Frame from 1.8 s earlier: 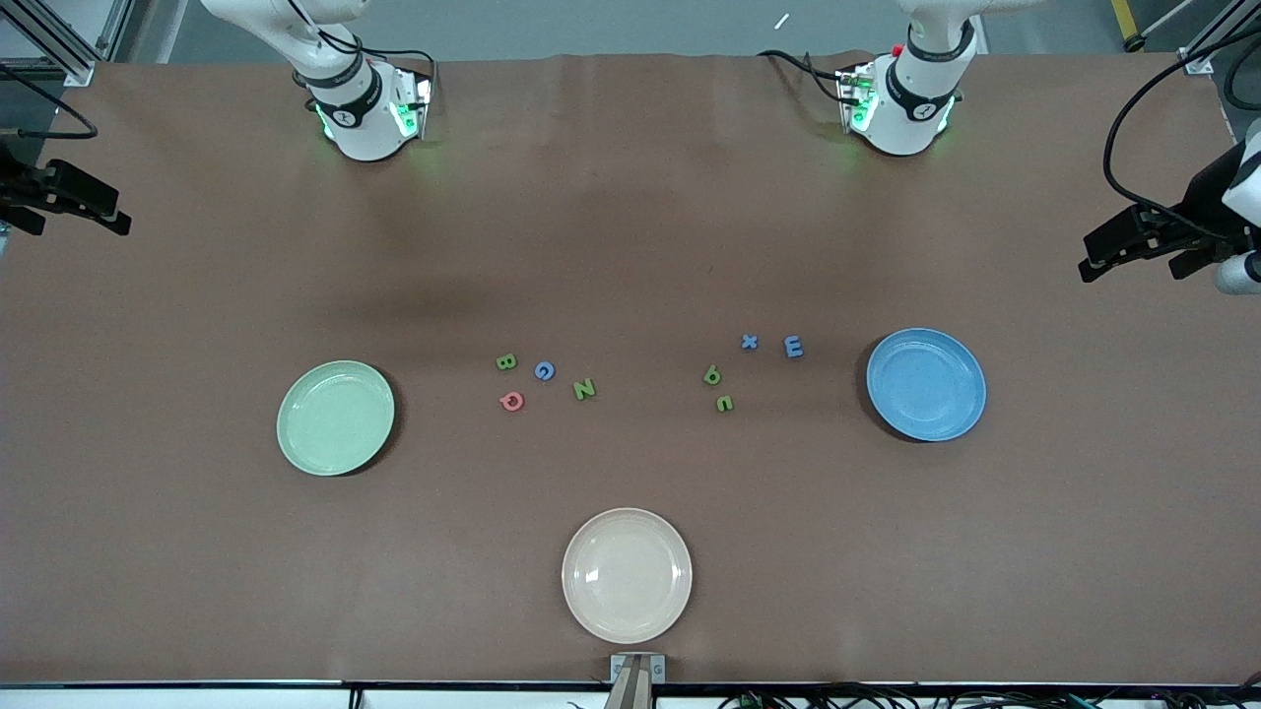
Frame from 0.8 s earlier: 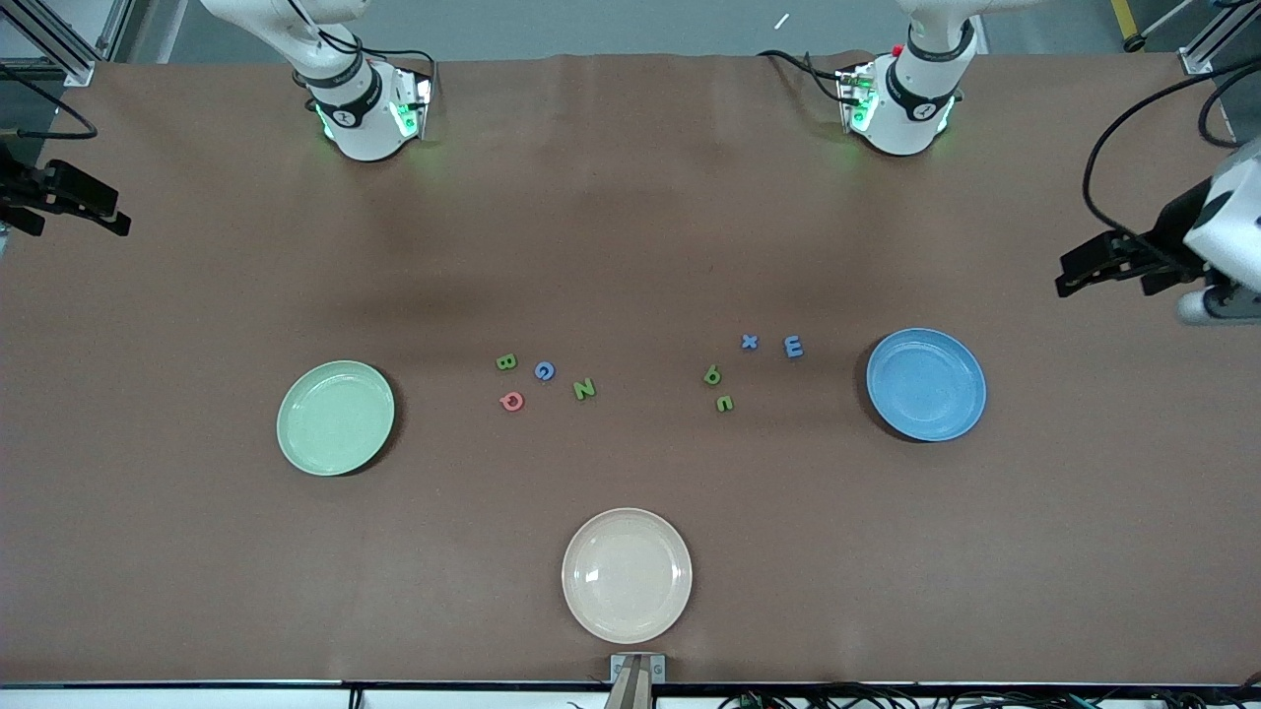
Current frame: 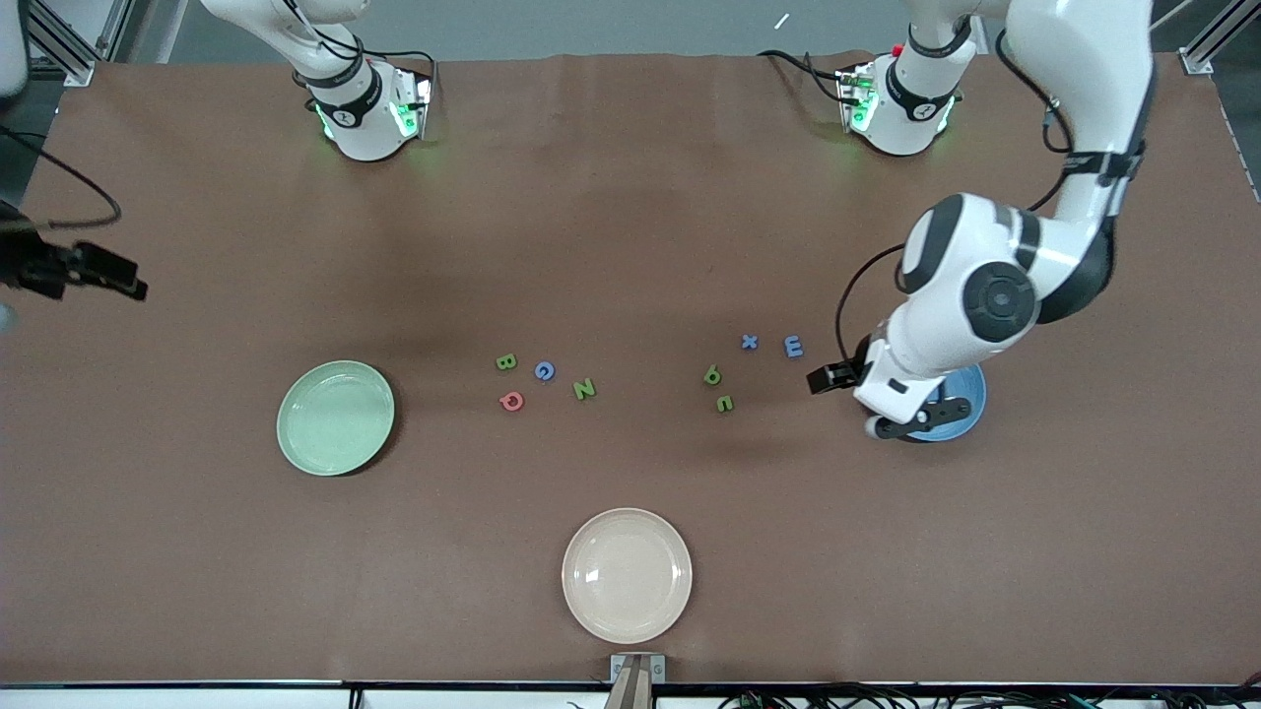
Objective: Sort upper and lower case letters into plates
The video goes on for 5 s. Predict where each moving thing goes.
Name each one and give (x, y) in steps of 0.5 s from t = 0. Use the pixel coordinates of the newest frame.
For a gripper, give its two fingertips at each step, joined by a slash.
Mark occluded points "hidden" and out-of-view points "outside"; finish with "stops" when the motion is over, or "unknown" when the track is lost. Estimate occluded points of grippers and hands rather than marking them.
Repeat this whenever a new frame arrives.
blue letter E: (794, 347) (794, 347) hidden hidden hidden hidden hidden hidden hidden hidden (898, 384)
robot's left gripper: (818, 388)/(874, 374) (782, 386)/(831, 370) (772, 367)/(818, 353) (778, 358)/(809, 350) (780, 351)/(803, 345) (784, 355)/(799, 352) (849, 361)/(865, 359) (894, 373)/(909, 373) (886, 383)/(902, 383) (892, 385)/(910, 386) (907, 371)/(964, 375)
robot's right gripper: (68, 295)/(144, 295) (200, 367)/(259, 383) (376, 379)/(417, 416) (459, 386)/(486, 429) (490, 389)/(507, 428) (503, 391)/(517, 424) (513, 389)/(525, 419) (515, 391)/(525, 416) (514, 385)/(528, 416) (512, 393)/(523, 415) (491, 399)/(500, 415)

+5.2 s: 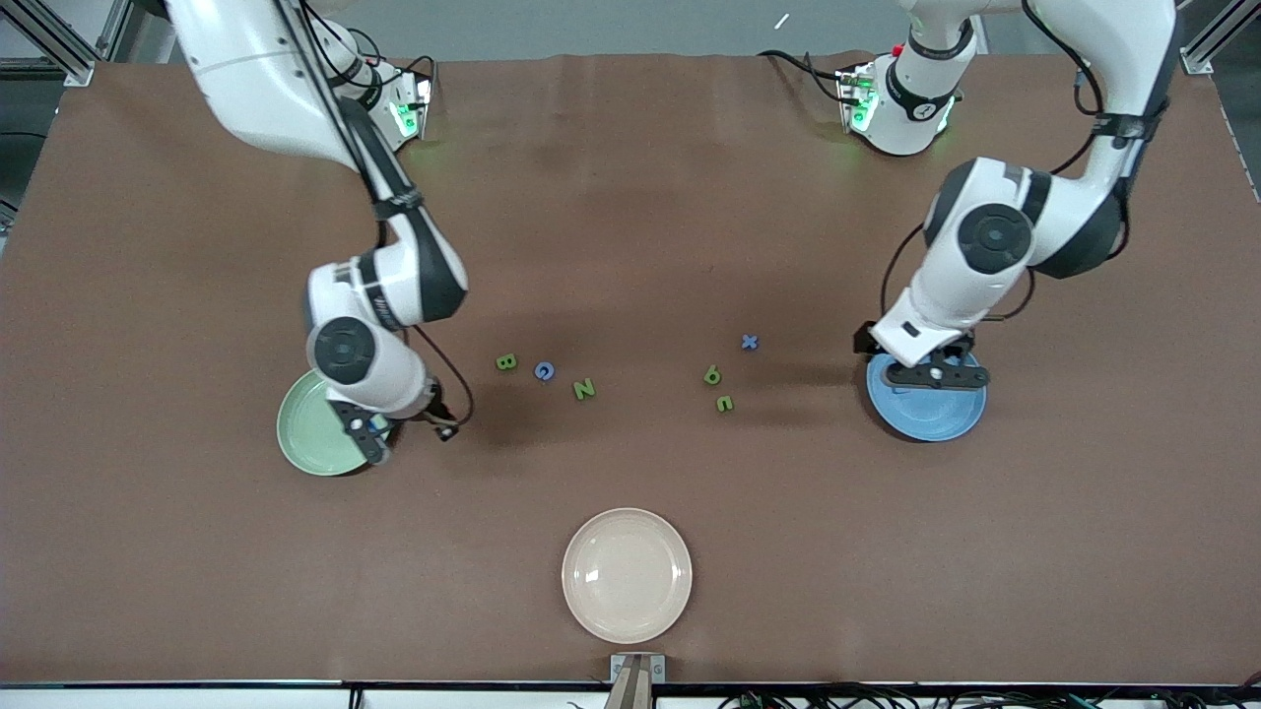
green letter B: (506, 362) (506, 362) (506, 362) (506, 362) (506, 362) (506, 362) (506, 362) (506, 362) (502, 364) (417, 388) (382, 396)
robot's left gripper: (870, 359)/(930, 361) (757, 341)/(811, 341) (728, 340)/(777, 343) (735, 342)/(770, 344) (740, 343)/(763, 344) (742, 343)/(756, 343) (767, 368)/(782, 367) (873, 384)/(888, 383) (919, 366)/(934, 366) (912, 356)/(927, 355) (901, 354)/(915, 354)
robot's right gripper: (440, 405)/(452, 420) (344, 390)/(358, 403) (352, 387)/(366, 399) (350, 384)/(372, 404) (367, 375)/(401, 410) (467, 346)/(497, 384) (486, 343)/(513, 378) (493, 352)/(509, 373) (494, 356)/(502, 366) (403, 386)/(412, 396) (310, 401)/(321, 408)

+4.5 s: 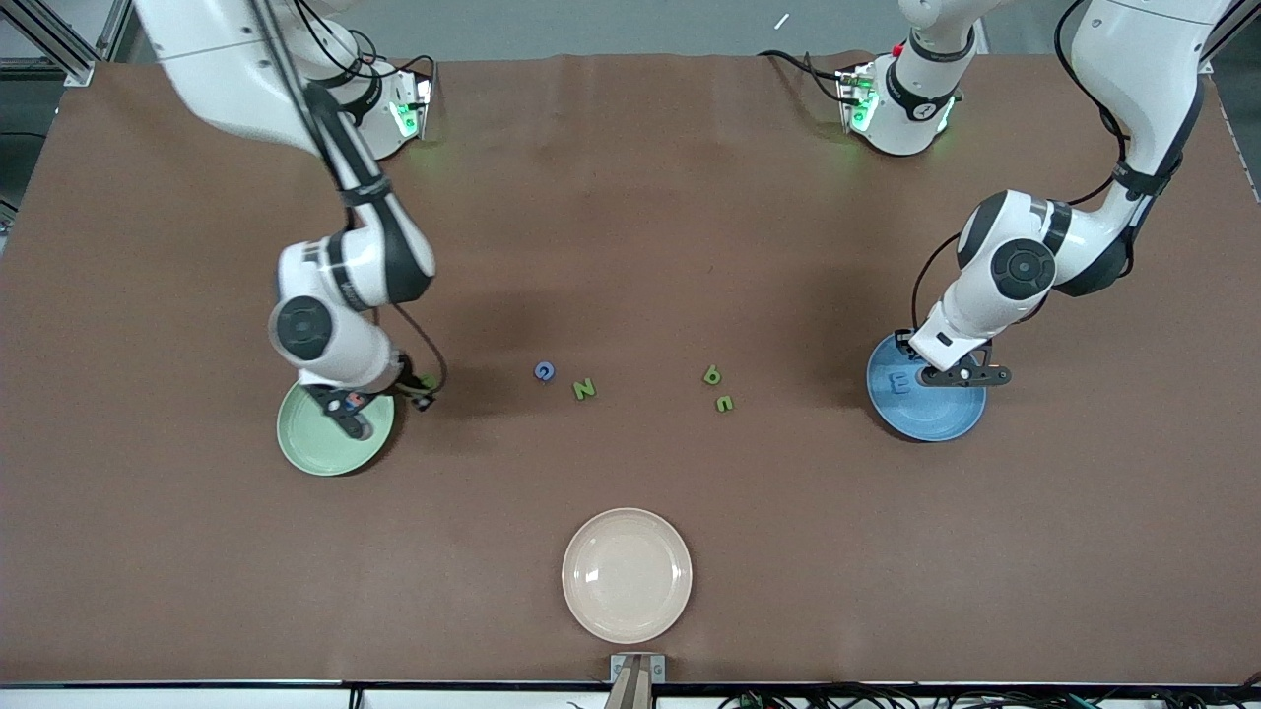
green letter B: (420, 388) (385, 395) (350, 403) (327, 408) (329, 408) (329, 408) (329, 408) (329, 408) (329, 408) hidden hidden
blue letter G: (544, 370) (544, 370) (544, 370) (544, 370) (544, 370) (544, 370) hidden hidden (524, 375) (419, 401) (351, 420)
robot's left gripper: (913, 356)/(928, 356) (901, 354)/(916, 354) (900, 360)/(932, 362) (866, 350)/(923, 355) (773, 364)/(828, 360) (718, 399)/(768, 383) (701, 406)/(748, 387) (712, 409)/(747, 395) (716, 409)/(736, 401) (723, 414)/(736, 408) (785, 417)/(799, 413)
robot's right gripper: (413, 384)/(423, 393) (311, 400)/(322, 408) (322, 407)/(332, 414) (309, 402)/(336, 422) (406, 375)/(444, 408) (487, 353)/(523, 386) (521, 351)/(554, 382) (536, 364)/(553, 380) (523, 366)/(535, 379) (398, 398)/(414, 410) (334, 415)/(351, 426)

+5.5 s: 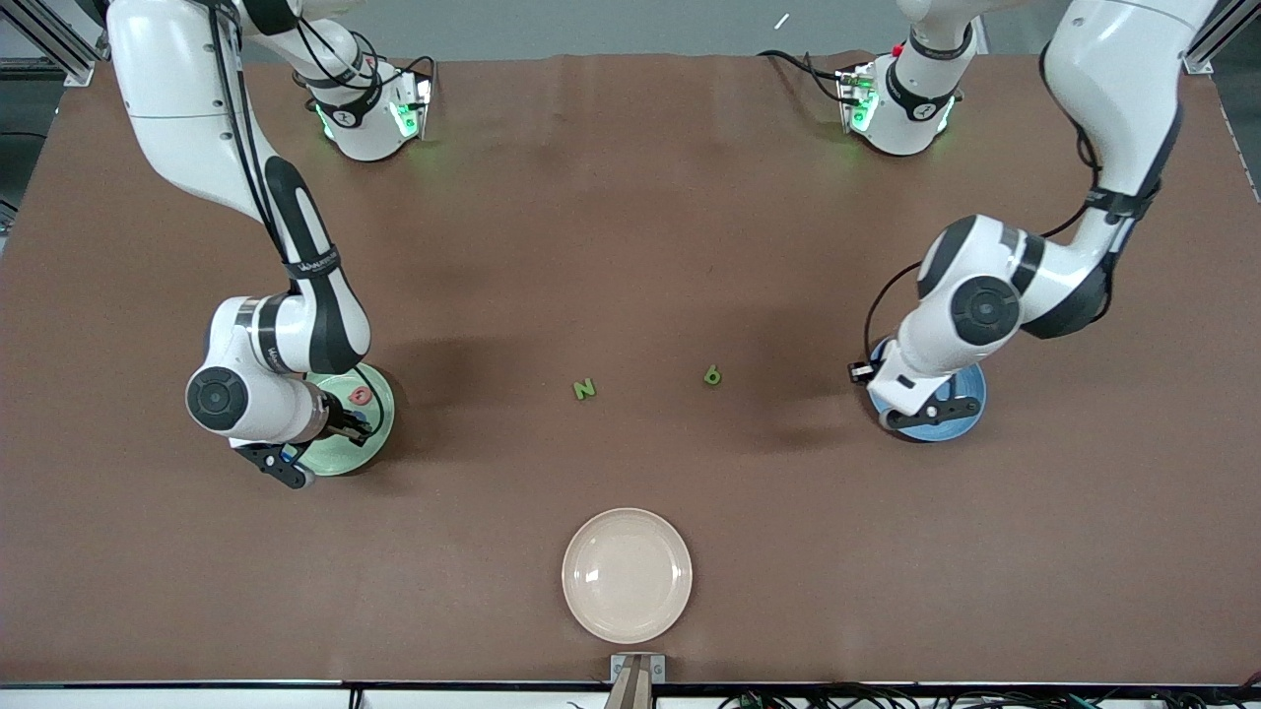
robot's left gripper: (869, 381)/(884, 378) (925, 378)/(940, 378) (927, 370)/(942, 370) (928, 364)/(943, 365) (923, 365)/(947, 366) (874, 369)/(928, 375) (762, 365)/(815, 364) (706, 376)/(756, 369) (686, 385)/(734, 377) (697, 385)/(727, 380) (701, 383)/(721, 379)
robot's right gripper: (349, 417)/(364, 427) (355, 415)/(371, 425) (336, 395)/(378, 423) (466, 365)/(500, 406) (550, 362)/(575, 403) (565, 363)/(583, 395) (575, 375)/(588, 400) (578, 382)/(589, 402) (581, 395)/(584, 400) (536, 409)/(539, 414) (385, 418)/(390, 422)

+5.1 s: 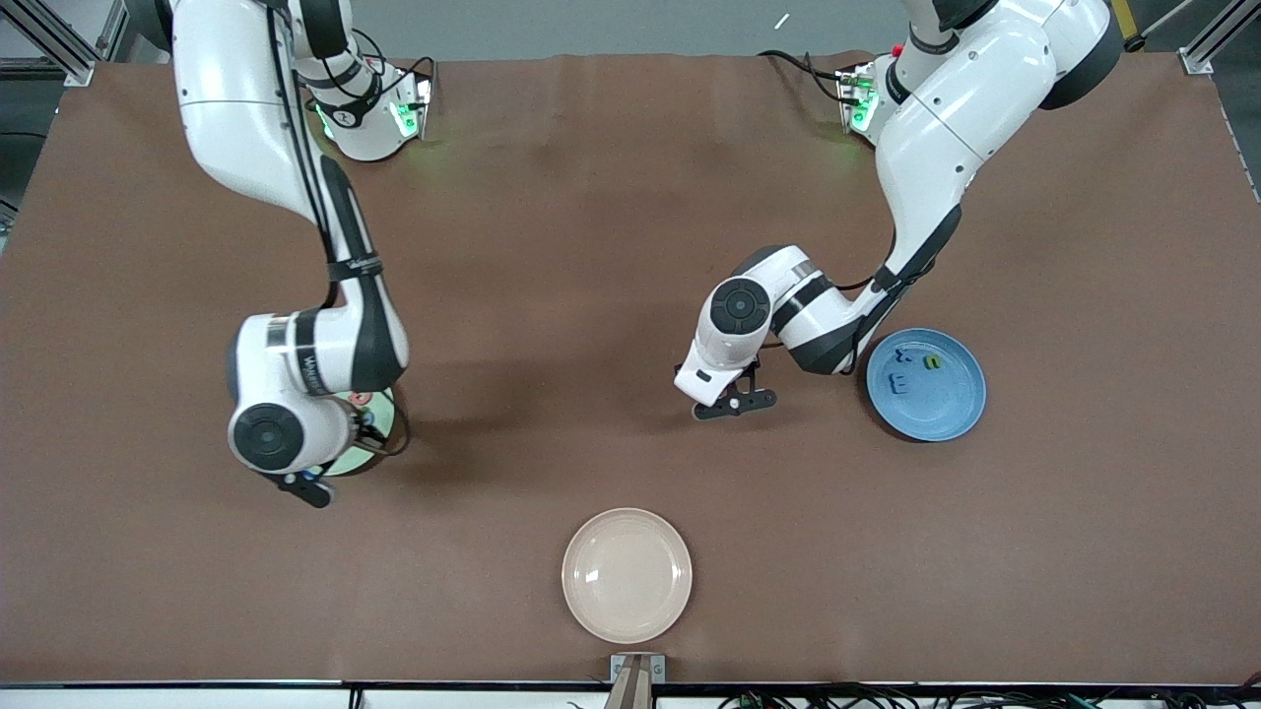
robot's left gripper: (702, 383)/(720, 379) (709, 387)/(725, 383) (793, 400)/(810, 397) (916, 400)/(934, 399) (931, 406)/(949, 406) (930, 404)/(947, 405) (931, 403)/(948, 404) (929, 405)/(951, 406) (927, 410)/(983, 411) (930, 411)/(986, 412) (907, 412)/(959, 412)
robot's right gripper: (355, 419)/(360, 422) (289, 415)/(295, 417) (286, 411)/(315, 421) (282, 407)/(336, 426) (267, 412)/(326, 423) (204, 387)/(267, 396) (164, 357)/(231, 362) (125, 329)/(196, 334) (109, 314)/(183, 319) stops

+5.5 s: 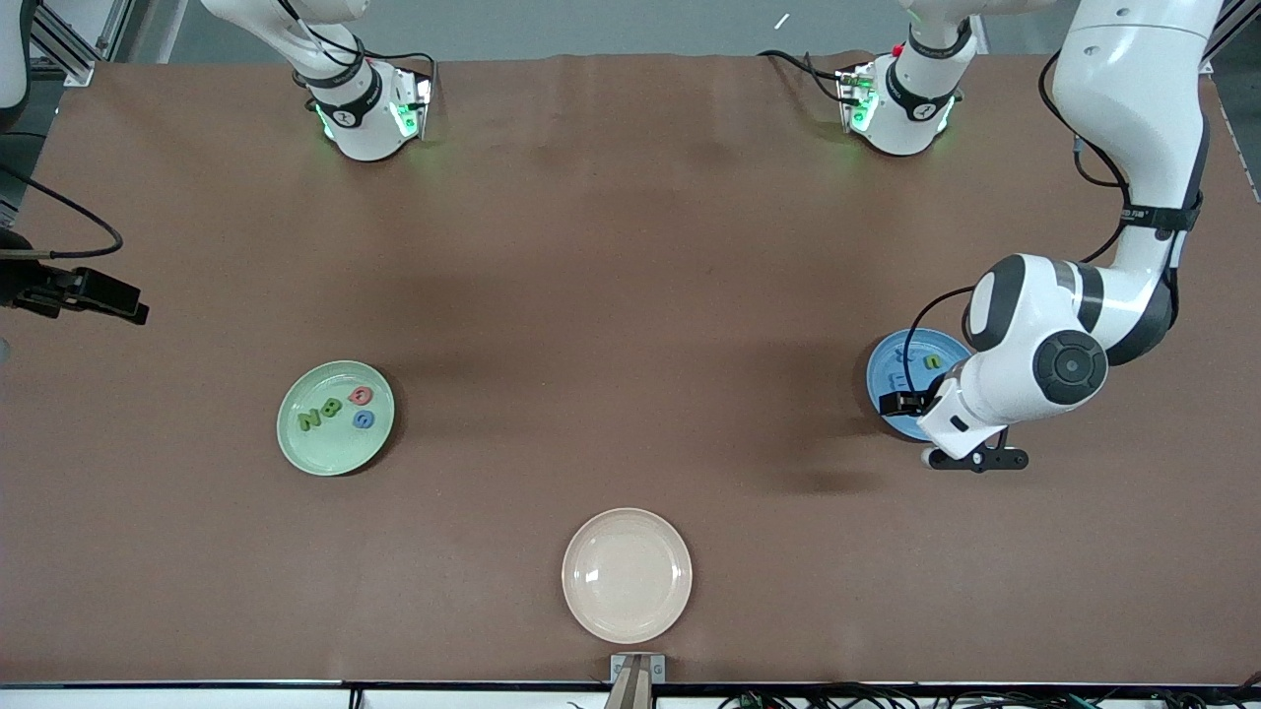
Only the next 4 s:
robot's left gripper: (890, 411)/(946, 411) (967, 396)/(1032, 393) (1023, 340)/(1097, 336) (1086, 309)/(1169, 305) (1093, 294)/(1177, 291) (1094, 287)/(1179, 285) (1100, 286)/(1186, 283) (1100, 286)/(1185, 283) (1090, 285)/(1176, 284)
robot's right gripper: (64, 311)/(144, 317) (72, 293)/(152, 298) (52, 279)/(135, 284) (62, 263)/(143, 268) (74, 246)/(153, 251) (78, 241)/(157, 245) (74, 245)/(153, 248) (65, 246)/(145, 248) (64, 235)/(144, 237)

